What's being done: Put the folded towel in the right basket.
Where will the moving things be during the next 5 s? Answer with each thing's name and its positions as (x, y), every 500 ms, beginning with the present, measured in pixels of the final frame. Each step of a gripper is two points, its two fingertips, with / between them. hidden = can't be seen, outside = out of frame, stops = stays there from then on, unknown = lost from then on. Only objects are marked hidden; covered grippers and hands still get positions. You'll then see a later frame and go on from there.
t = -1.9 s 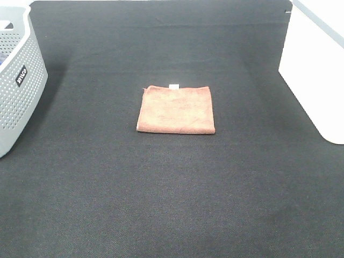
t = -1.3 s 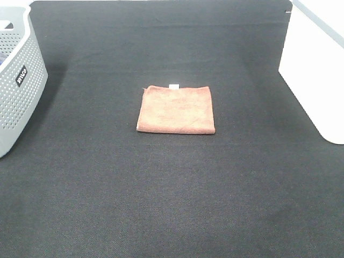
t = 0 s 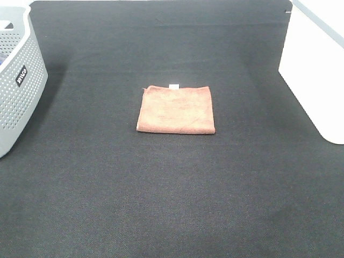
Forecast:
folded orange towel: (176, 110) (176, 110) (176, 110) (176, 110) (176, 110) (176, 110) (176, 110) (176, 110) (176, 110) (176, 110) (183, 105)
black robot gripper: outside outside outside outside outside (286, 37)/(325, 46) (238, 67)/(272, 76) (199, 93)/(228, 102) (197, 102)/(222, 112) (196, 109)/(213, 115) (200, 100)/(203, 100)

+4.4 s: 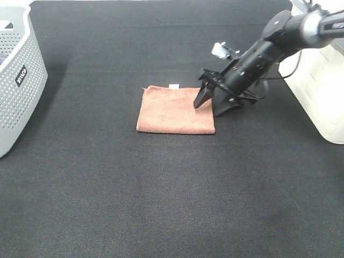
folded orange towel: (176, 110) (180, 108) (201, 86) (245, 46) (294, 30) (333, 18) hidden hidden hidden hidden hidden
black robot gripper: (196, 107)/(217, 115) (199, 107)/(202, 107) (213, 67)/(216, 67) (244, 24)/(247, 25) outside outside outside outside outside outside outside

